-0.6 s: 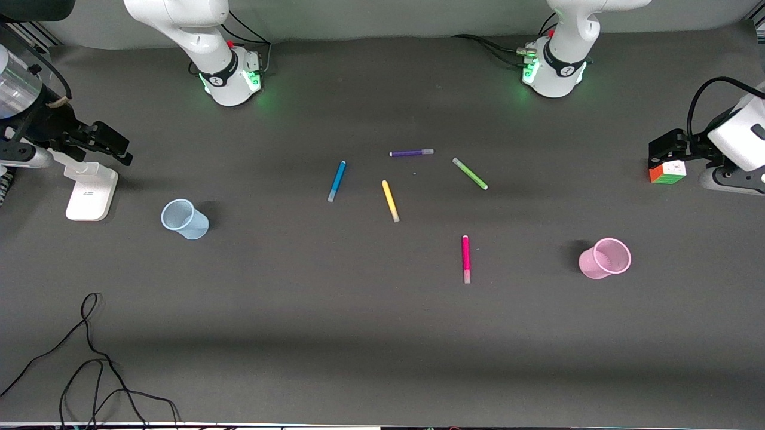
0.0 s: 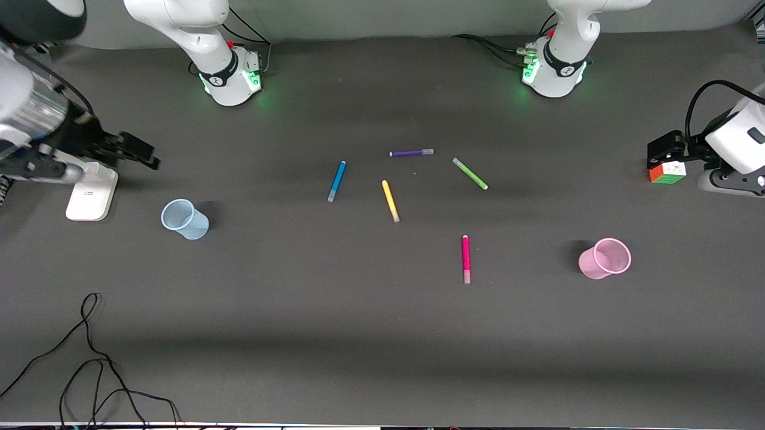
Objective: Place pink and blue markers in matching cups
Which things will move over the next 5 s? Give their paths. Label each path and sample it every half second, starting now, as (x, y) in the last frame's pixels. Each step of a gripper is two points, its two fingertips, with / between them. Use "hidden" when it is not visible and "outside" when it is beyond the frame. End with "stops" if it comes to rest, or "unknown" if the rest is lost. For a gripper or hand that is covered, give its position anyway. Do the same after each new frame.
blue marker: (337, 180) (337, 180) (337, 180) (337, 180) (337, 180) (338, 182) (317, 199) (276, 231) (174, 249) (159, 227) (172, 215)
pink marker: (466, 259) (466, 259) (466, 259) (466, 259) (466, 259) (466, 259) (466, 259) (466, 259) (469, 259) (519, 253) (612, 216)
robot's left gripper: (650, 165)/(703, 171) (636, 167)/(687, 173) (560, 175)/(608, 183) (475, 204)/(516, 209) (468, 228)/(507, 233) (453, 240)/(486, 244) (448, 242)/(479, 244) (457, 245)/(471, 246) (463, 245)/(469, 245) (512, 233)/(520, 233) (608, 197)/(616, 198)
robot's right gripper: (118, 163)/(156, 166) (217, 193)/(249, 199) (302, 189)/(327, 197) (317, 181)/(342, 188) (325, 180)/(343, 186) (327, 188)/(338, 191) (329, 197)/(334, 199) (265, 239)/(269, 242) (148, 252)/(151, 257) (141, 228)/(145, 232) (155, 216)/(159, 220)

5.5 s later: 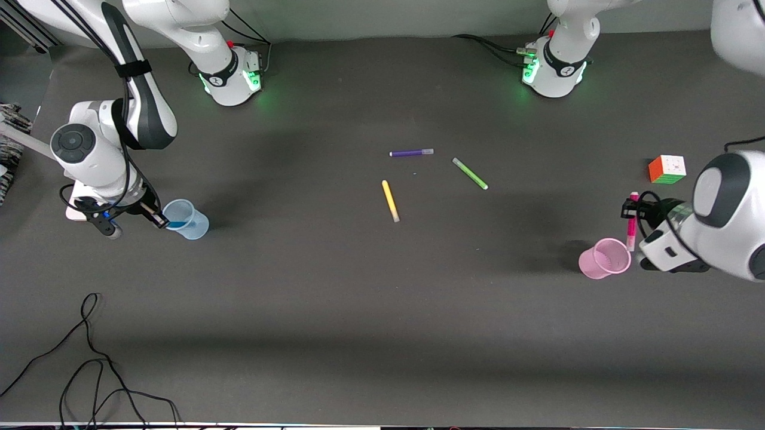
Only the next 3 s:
pink marker: (632, 222) (623, 235) (613, 247) (607, 252) stops
robot's left gripper: (629, 203)/(637, 203) (613, 211)/(620, 212) (609, 219)/(617, 219) (609, 226)/(641, 228) (635, 235)/(678, 235) (648, 220)/(696, 220) (651, 196)/(702, 195)
robot's right gripper: (158, 219)/(164, 225) (146, 215)/(168, 234) (119, 224)/(151, 237) (86, 183)/(123, 192) (78, 161)/(119, 164) (85, 169)/(126, 171) (90, 171)/(131, 174)

